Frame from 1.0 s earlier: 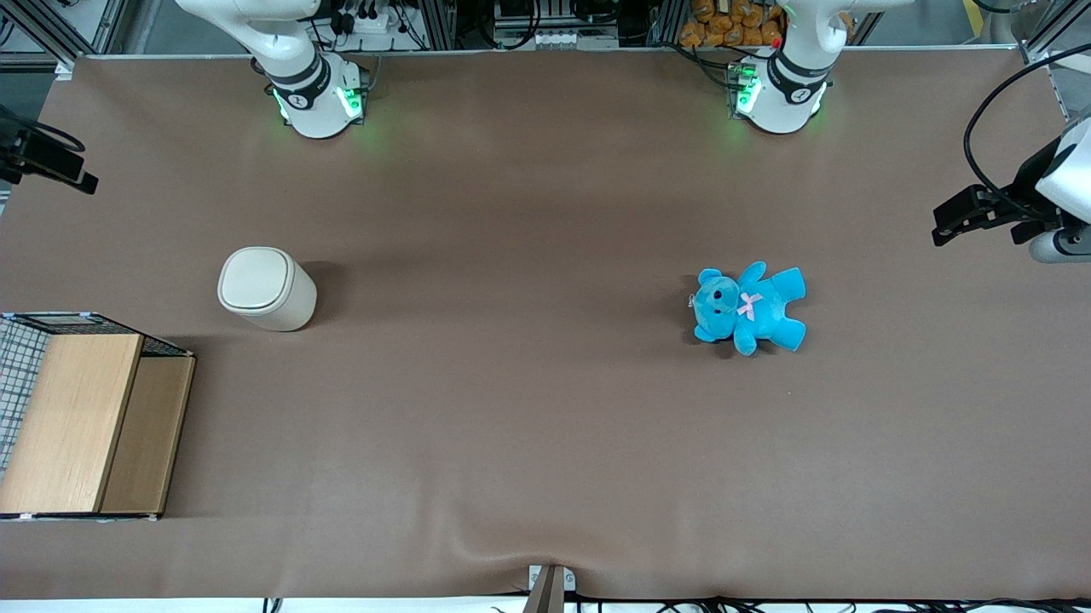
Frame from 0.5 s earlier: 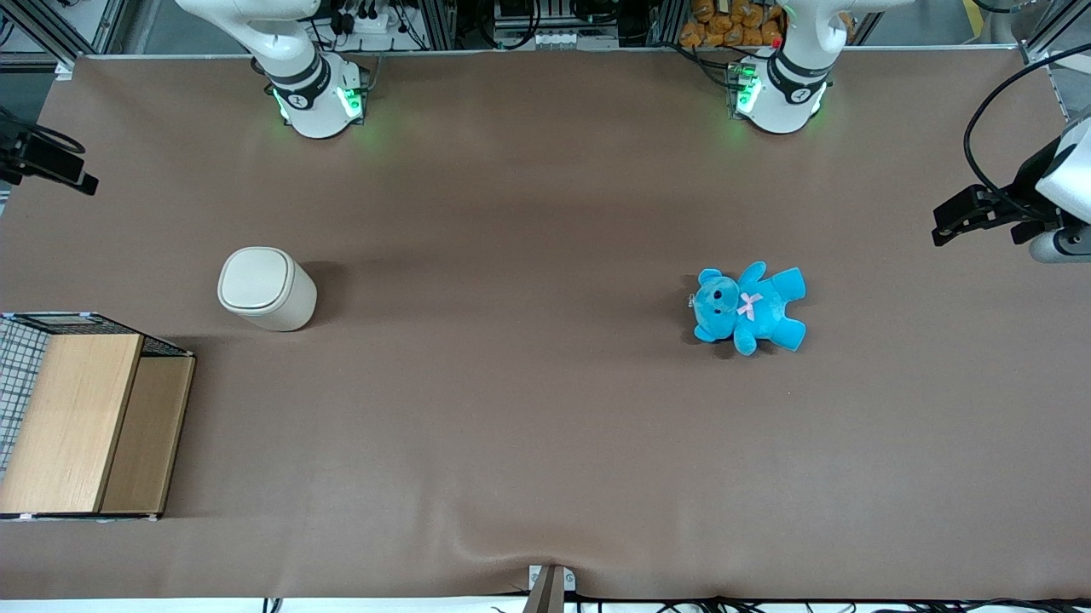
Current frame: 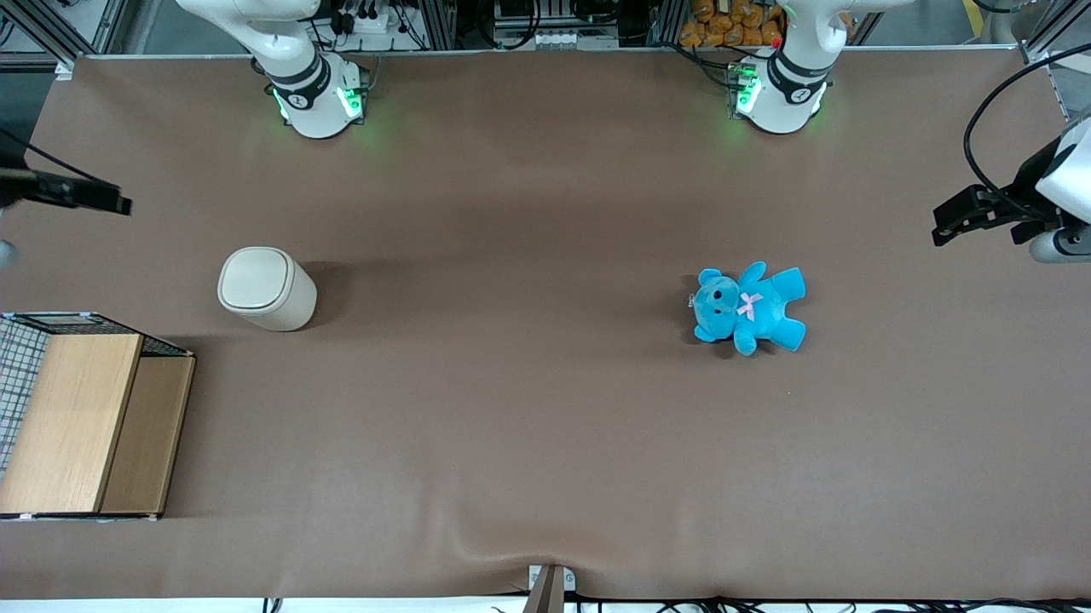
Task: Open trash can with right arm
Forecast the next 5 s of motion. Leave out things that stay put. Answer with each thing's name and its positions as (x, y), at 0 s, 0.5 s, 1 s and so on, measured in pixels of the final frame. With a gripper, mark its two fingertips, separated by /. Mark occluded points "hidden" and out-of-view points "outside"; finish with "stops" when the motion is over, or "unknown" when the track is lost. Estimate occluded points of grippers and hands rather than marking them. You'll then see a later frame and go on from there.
left gripper: (130, 213)/(131, 203) (182, 238)/(185, 228) (207, 267)/(209, 255) (222, 285)/(222, 274) (235, 291)/(235, 281) (242, 290)/(242, 279) (215, 281)/(216, 270) (168, 278)/(170, 267) (120, 237)/(123, 227) (90, 203)/(94, 192) (78, 196)/(83, 184)

